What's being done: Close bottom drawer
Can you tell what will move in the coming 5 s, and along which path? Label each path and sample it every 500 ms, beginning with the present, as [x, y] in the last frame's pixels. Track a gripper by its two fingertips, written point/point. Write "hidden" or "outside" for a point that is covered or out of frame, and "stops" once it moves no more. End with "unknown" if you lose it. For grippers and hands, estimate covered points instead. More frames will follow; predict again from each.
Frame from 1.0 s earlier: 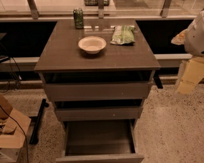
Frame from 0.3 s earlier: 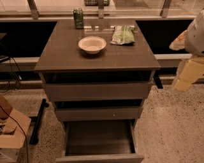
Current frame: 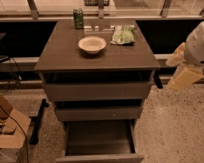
robot gripper with yellow fingers: [167, 63]/[168, 87] [165, 87]/[166, 94] [165, 104]/[165, 108] [161, 109]/[161, 113] [155, 117]/[155, 121] [149, 133]/[149, 137] [144, 141]/[144, 145] [139, 146]/[139, 150] [133, 152]/[133, 155] [130, 156]/[130, 159] [129, 158]/[129, 161]

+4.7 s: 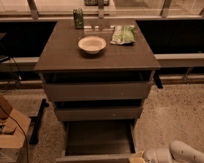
gray wooden drawer: [100, 141] [100, 141] [100, 141] [100, 140] [100, 136] [100, 132] [100, 129] [100, 127] [99, 125] [100, 123] [100, 122]
robot gripper with yellow fingers: [129, 157]/[129, 160] [128, 158]/[128, 161] [128, 159]/[128, 162] [126, 159]/[127, 162] [124, 156]/[125, 159] [122, 153]/[123, 157] [118, 145]/[118, 147] [116, 143]/[117, 146] [113, 141]/[113, 143] [109, 138]/[109, 141] [108, 136]/[107, 141]

